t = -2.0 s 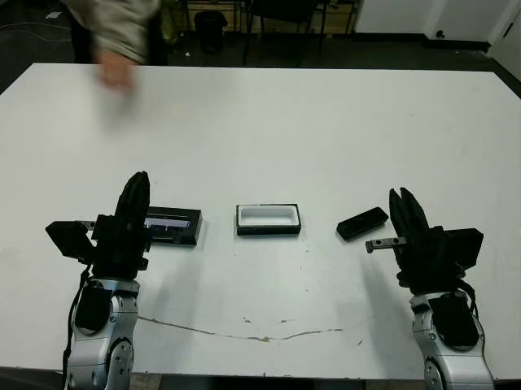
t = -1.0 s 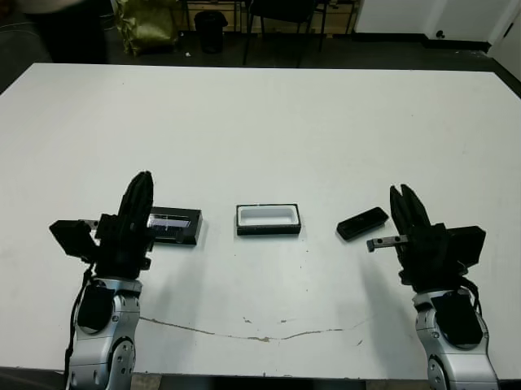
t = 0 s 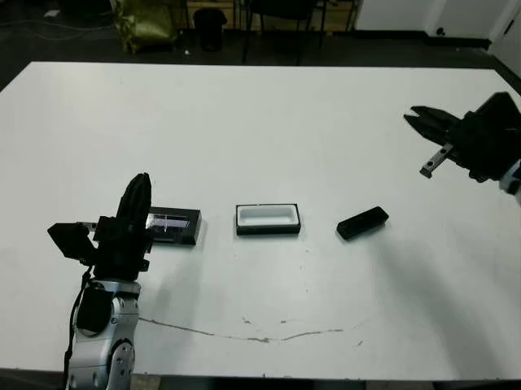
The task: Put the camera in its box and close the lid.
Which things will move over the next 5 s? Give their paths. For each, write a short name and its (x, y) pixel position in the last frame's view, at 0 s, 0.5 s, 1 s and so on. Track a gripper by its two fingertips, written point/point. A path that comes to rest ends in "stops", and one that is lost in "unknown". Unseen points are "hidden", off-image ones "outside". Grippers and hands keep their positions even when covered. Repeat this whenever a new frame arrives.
right gripper: (404, 115)/(411, 107) (399, 153)/(402, 134) (395, 190)/(394, 161) (391, 221)/(386, 184) (386, 228)/(382, 196) (383, 216)/(381, 197) (389, 195)/(389, 188) (394, 204)/(393, 197) (391, 226)/(389, 219) (388, 237)/(385, 230) (385, 244)/(383, 237)

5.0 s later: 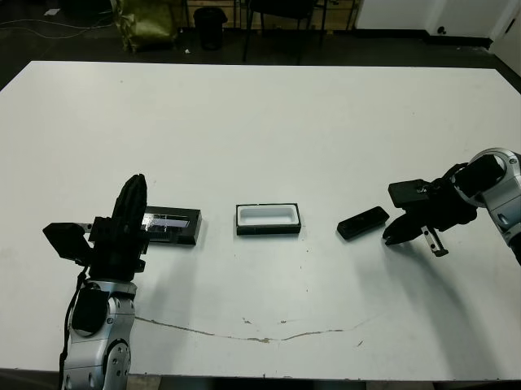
small black camera: (362, 223) (362, 223) (360, 221) (354, 218) (349, 215) (348, 214) (346, 213) (340, 212) (336, 211) stops
right gripper: (385, 244)/(383, 237) (385, 236)/(383, 229) (377, 228)/(375, 222) (368, 223)/(366, 216) (361, 217)/(359, 210) (359, 211)/(358, 204) (356, 207)/(356, 201) (345, 203)/(344, 197) (338, 201)/(338, 194) (333, 198)/(332, 191) (348, 175)/(349, 169)

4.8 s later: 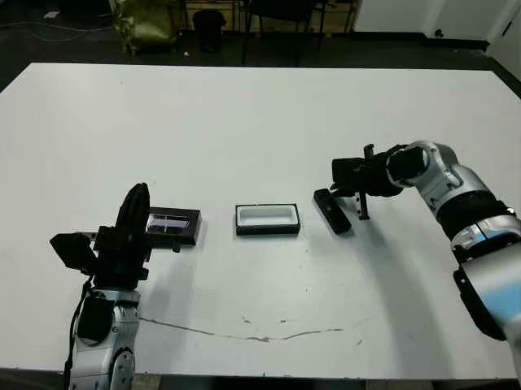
right gripper: (331, 195)/(330, 188) (372, 146)/(377, 140) (388, 137)/(398, 134) (372, 183)/(382, 182) (360, 204)/(370, 202) (343, 215)/(371, 199) (327, 218)/(374, 198) (317, 213)/(374, 200) (318, 214)/(370, 198) (319, 214)/(366, 198) (322, 214)/(358, 203)

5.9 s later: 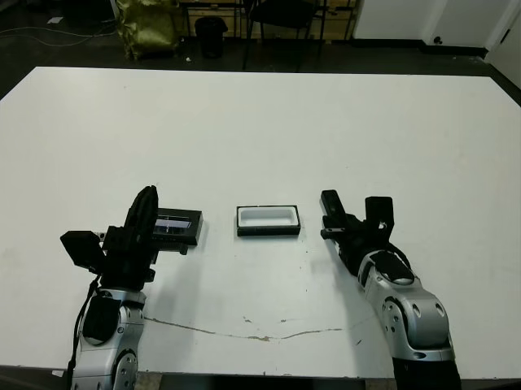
small black camera: (335, 212) (346, 213) (354, 166) (332, 157) (303, 160) (282, 172) (271, 197) (271, 205) (273, 209) (271, 212) (266, 214)
right gripper: (327, 213)/(345, 210) (337, 217)/(356, 212) (345, 178)/(365, 164) (326, 171)/(342, 152) (302, 175)/(311, 153) (284, 186)/(288, 163) (276, 210)/(277, 188) (276, 217)/(276, 195) (278, 221)/(278, 199) (277, 223)/(275, 201) (274, 224)/(273, 202)

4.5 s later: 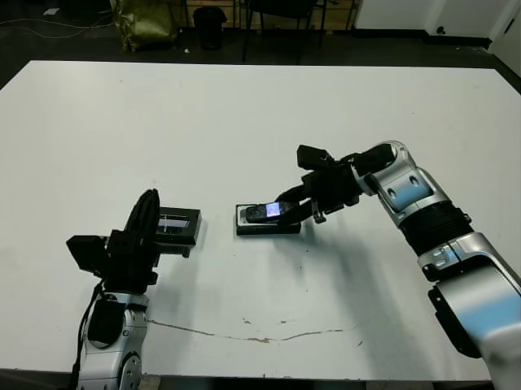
left gripper: (149, 190)/(155, 189) (150, 191)/(156, 190) (150, 193)/(156, 192) (151, 194)/(157, 193) (151, 195)/(158, 194) (151, 194)/(158, 193) (151, 194)/(157, 193) (150, 193)/(156, 192) (151, 191)/(157, 191) (163, 184)/(168, 187) (176, 177)/(179, 183)
right gripper: (277, 223)/(275, 201) (274, 224)/(273, 202) (271, 225)/(269, 203) (268, 225)/(266, 203) (269, 223)/(267, 198) (274, 204)/(282, 168) (279, 185)/(297, 139) (299, 182)/(322, 143) (335, 199)/(355, 189) (347, 201)/(361, 194) (359, 203)/(367, 199)

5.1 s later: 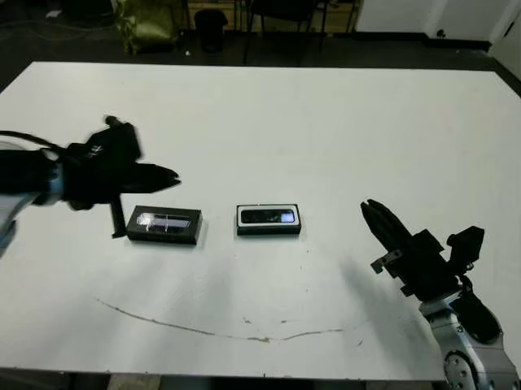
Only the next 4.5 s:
left gripper: (178, 175)/(181, 182) (184, 199)/(184, 205) (185, 220)/(184, 225) (181, 235)/(179, 240) (177, 251)/(174, 256) (179, 259)/(176, 265) (184, 261)/(182, 267) (186, 256)/(183, 262) (193, 246)/(190, 252) (202, 237)/(199, 243)
right gripper: (361, 203)/(369, 200) (363, 203)/(371, 199) (364, 203)/(372, 200) (366, 206)/(373, 203) (367, 209)/(374, 205) (369, 212)/(376, 208) (371, 213)/(379, 210) stops

